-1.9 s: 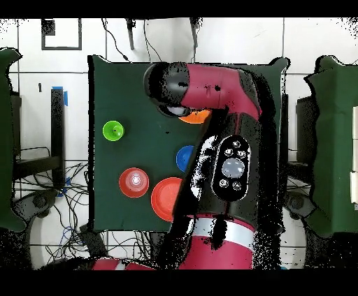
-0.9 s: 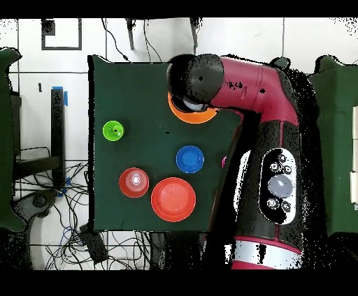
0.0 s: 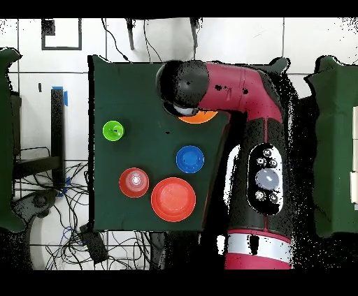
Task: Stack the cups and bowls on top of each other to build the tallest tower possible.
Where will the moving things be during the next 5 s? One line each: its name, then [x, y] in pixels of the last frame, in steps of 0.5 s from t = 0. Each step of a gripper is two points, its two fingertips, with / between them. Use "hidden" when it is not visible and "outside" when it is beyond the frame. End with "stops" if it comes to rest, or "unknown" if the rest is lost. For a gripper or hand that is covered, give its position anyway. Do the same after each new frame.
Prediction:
gripper: [189, 93]/[201, 99] [186, 93]/[199, 98] [179, 94]/[191, 99] [172, 97]/[184, 101] [172, 97]/[184, 101] [172, 102]/[184, 106] [174, 108]/[185, 111] [175, 110]/[186, 113] [174, 118]/[185, 121] [174, 120]/[185, 124] [174, 122]/[184, 126]

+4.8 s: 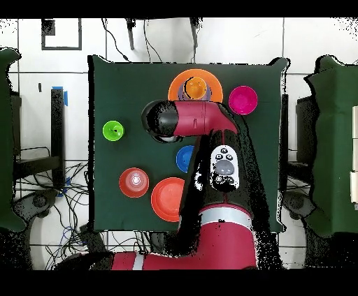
gripper: [174, 122]/[184, 125] [174, 125]/[184, 128] [174, 129]/[185, 132] [177, 128]/[188, 132] [181, 133]/[191, 137] [179, 142]/[190, 145] [179, 147]/[189, 150] [178, 148]/[188, 151] [178, 149]/[188, 151] [176, 150]/[186, 152] [176, 153]/[186, 155]

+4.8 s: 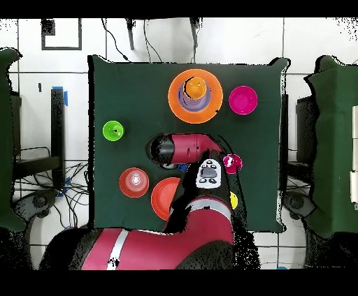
gripper: [176, 151]/[186, 154] [177, 155]/[186, 158] [178, 157]/[185, 159] [184, 156]/[184, 156] [184, 156]/[184, 156] [183, 154]/[183, 154] [183, 155]/[183, 155] [184, 148]/[184, 148] [185, 137]/[185, 137] [186, 127]/[186, 127] [187, 113]/[187, 113]

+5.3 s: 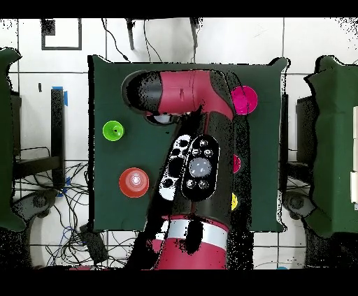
gripper: [188, 108]/[188, 108] [187, 102]/[187, 102] [187, 103]/[187, 103] [186, 103]/[186, 103] [186, 99]/[186, 99] [187, 89]/[187, 89] [188, 84]/[188, 84] [187, 84]/[187, 84] [187, 82]/[187, 82] [186, 77]/[186, 77] [186, 75]/[186, 75]

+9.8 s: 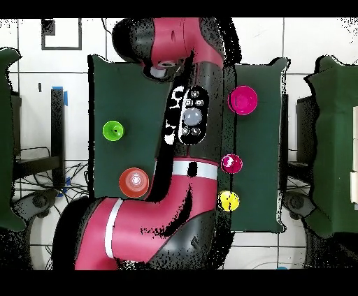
gripper: [181, 72]/[192, 75] [181, 72]/[192, 75] [182, 72]/[193, 75] [184, 74]/[195, 76] [193, 75]/[204, 78] [207, 80]/[218, 84] [206, 89]/[217, 93] [205, 94]/[216, 98] [205, 94]/[215, 98] [204, 94]/[214, 97] [202, 94]/[212, 97]

